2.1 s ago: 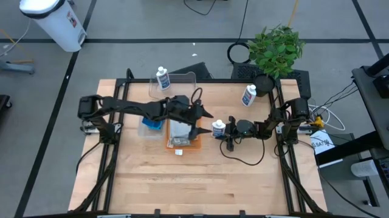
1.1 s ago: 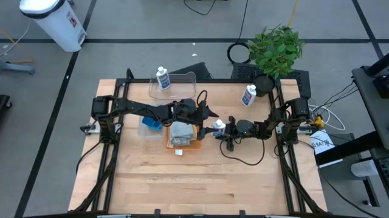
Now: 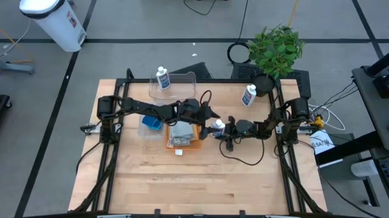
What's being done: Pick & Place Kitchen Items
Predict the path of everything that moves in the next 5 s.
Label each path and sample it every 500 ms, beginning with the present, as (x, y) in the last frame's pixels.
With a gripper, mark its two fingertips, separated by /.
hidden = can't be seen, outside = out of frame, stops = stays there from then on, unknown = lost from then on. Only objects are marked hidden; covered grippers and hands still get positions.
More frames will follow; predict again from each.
white bottle with blue label: (218, 128) (218, 128) (211, 121) (186, 91) (168, 85) (161, 89) (160, 92) stops
robot's left gripper: (220, 118)/(220, 130) (220, 120)/(220, 126) (217, 112)/(217, 116) (188, 84)/(189, 88) (163, 73)/(166, 76) (159, 83)/(161, 85) (157, 83)/(163, 89) (155, 82)/(163, 90) (156, 84)/(164, 92) stops
robot's right gripper: (218, 136)/(219, 132) (219, 136)/(219, 132) (218, 136)/(219, 130) (218, 136)/(219, 130) (218, 134)/(219, 129) (218, 134)/(219, 128) (218, 134)/(219, 128) (228, 129)/(230, 124) (248, 116)/(253, 113) (248, 110)/(253, 107) (245, 103)/(250, 101)

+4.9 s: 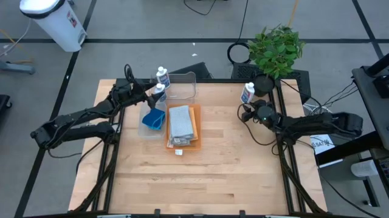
white bottle with blue label: (160, 93) (160, 93) (160, 93) (160, 93) (160, 93) (160, 93) (160, 93) (160, 94) (160, 94) (162, 96) (171, 93)
white bottle with blue label: (247, 93) (245, 92) (242, 92) (242, 91) (242, 91) (241, 91) (240, 91) (240, 91) (240, 91) (240, 92) (235, 95)
robot's right gripper: (246, 105)/(251, 103) (244, 99)/(250, 96) (238, 98)/(242, 96) (241, 96)/(244, 94) (239, 93)/(242, 92) (234, 97)/(239, 92) (227, 94)/(235, 88) (240, 87)/(248, 84) (237, 84)/(245, 81) (238, 81)/(245, 79) (236, 82)/(238, 81)

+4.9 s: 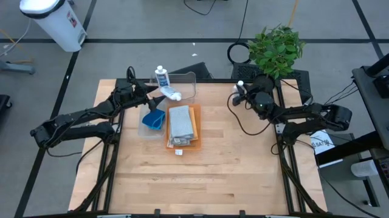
white bottle with blue label: (170, 93) (177, 95) stops
white bottle with blue label: (238, 92) (222, 107) (219, 112) (218, 113) (218, 113) (218, 113) (218, 113) (218, 113) (206, 99) (193, 86) (182, 75)
robot's left gripper: (159, 87)/(166, 96) (159, 87)/(166, 96) (172, 95)/(175, 106) (185, 104)/(187, 116) (203, 106)/(203, 121) (218, 101)/(220, 115) (219, 99)/(222, 112) (220, 100)/(223, 113) (221, 103)/(223, 109) (211, 91)/(212, 95) (182, 64)/(184, 69)
robot's right gripper: (238, 81)/(241, 80) (223, 96)/(224, 93) (218, 108)/(219, 105) (216, 110)/(219, 102) (220, 112)/(223, 99) (227, 115)/(229, 101) stops

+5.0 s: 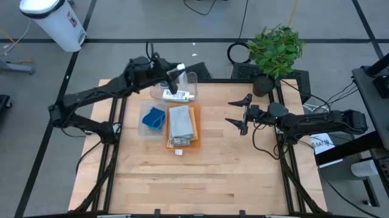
white bottle with blue label: (182, 75) (187, 81) (190, 86) stops
robot's left gripper: (182, 64)/(184, 69) (186, 70)/(188, 73) (190, 75)/(192, 78) (189, 75)/(193, 80) (182, 73)/(188, 82) (172, 103)/(165, 115) (149, 120)/(143, 134) (146, 110)/(147, 124) (152, 113)/(154, 125) stops
robot's right gripper: (226, 116)/(229, 102) (226, 114)/(229, 100) (226, 114)/(229, 100) (226, 114)/(229, 101) (226, 114)/(229, 101) (226, 114)/(229, 101) (226, 114)/(229, 101) (226, 114)/(229, 101) (231, 113)/(234, 101) (242, 118)/(246, 107) (244, 114)/(248, 102)

